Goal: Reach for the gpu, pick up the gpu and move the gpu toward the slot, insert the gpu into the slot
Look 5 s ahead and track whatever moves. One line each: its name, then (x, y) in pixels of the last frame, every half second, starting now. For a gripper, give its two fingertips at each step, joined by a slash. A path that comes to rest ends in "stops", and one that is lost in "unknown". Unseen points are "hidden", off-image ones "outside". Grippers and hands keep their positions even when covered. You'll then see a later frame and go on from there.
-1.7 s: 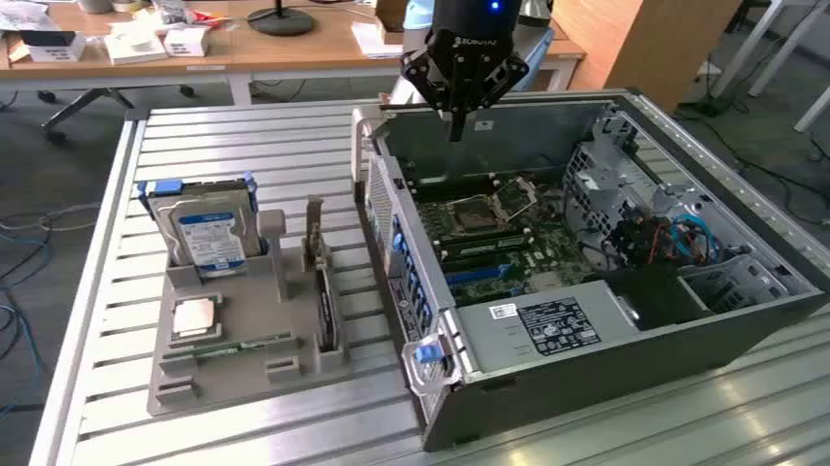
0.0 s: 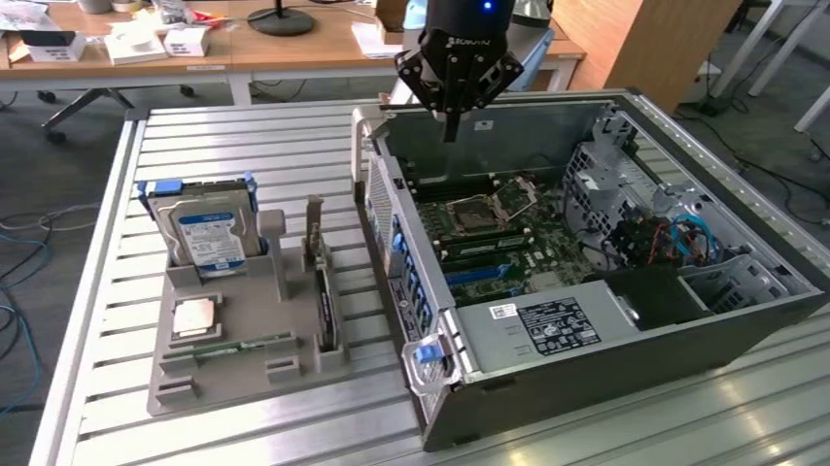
gripper: (447, 137)/(447, 137) (438, 138)/(438, 138) (426, 139)/(425, 139) (414, 140)/(413, 140) (400, 141)/(400, 141) (384, 143)/(384, 143) (365, 145)/(365, 145) (349, 147)/(349, 147) (335, 148)/(335, 148) (321, 150)/(321, 150) (308, 152)/(308, 152)

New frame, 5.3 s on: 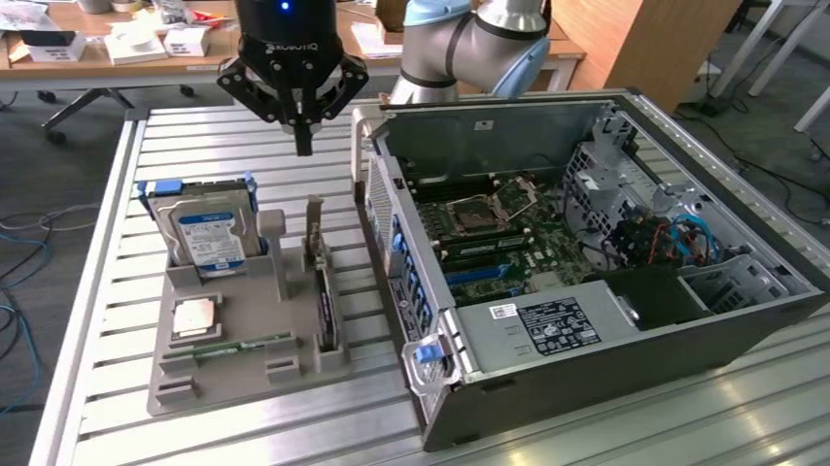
gripper: (305, 152)/(304, 152) (305, 152)/(304, 152) (305, 155)/(305, 155) (306, 160)/(306, 160) (307, 165)/(307, 166) (308, 171)/(308, 172) (310, 178)/(309, 178) (311, 185)/(310, 185) (312, 192)/(312, 192) (313, 199)/(313, 199) (314, 204)/(314, 204)

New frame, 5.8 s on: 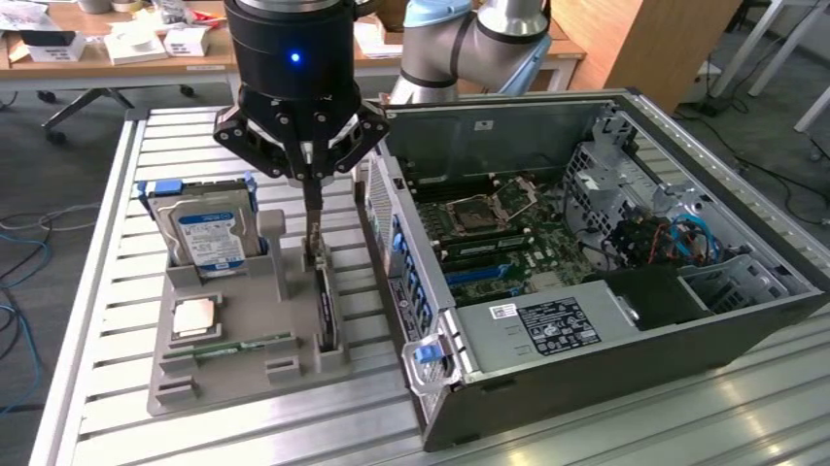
gripper: (314, 205)/(314, 205) (314, 205)/(314, 205) (316, 205)/(312, 206) (327, 204)/(301, 206) (332, 203)/(296, 206) (332, 208)/(296, 212) (333, 215)/(297, 219) (333, 222)/(298, 226) (333, 229)/(299, 232) (334, 235)/(300, 238) (334, 241)/(301, 245)

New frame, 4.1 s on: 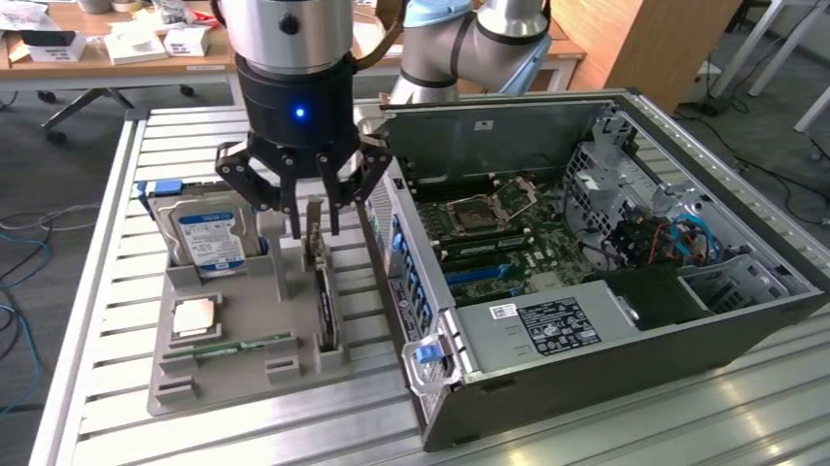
gripper: (333, 230)/(299, 233) (334, 236)/(300, 240) (334, 242)/(301, 246) (334, 248)/(302, 252) (334, 254)/(302, 257) (335, 259)/(303, 263) (335, 265)/(304, 268) (335, 270)/(304, 274) stops

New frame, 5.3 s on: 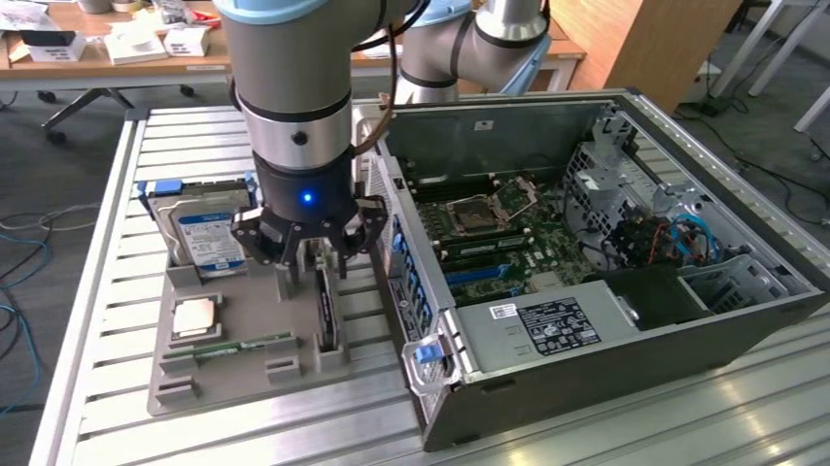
gripper: (342, 274)/(299, 279) (342, 278)/(300, 284) (342, 283)/(300, 288) (343, 285)/(302, 291) (350, 285)/(309, 290) (351, 287)/(310, 293) (351, 292)/(311, 297) stops

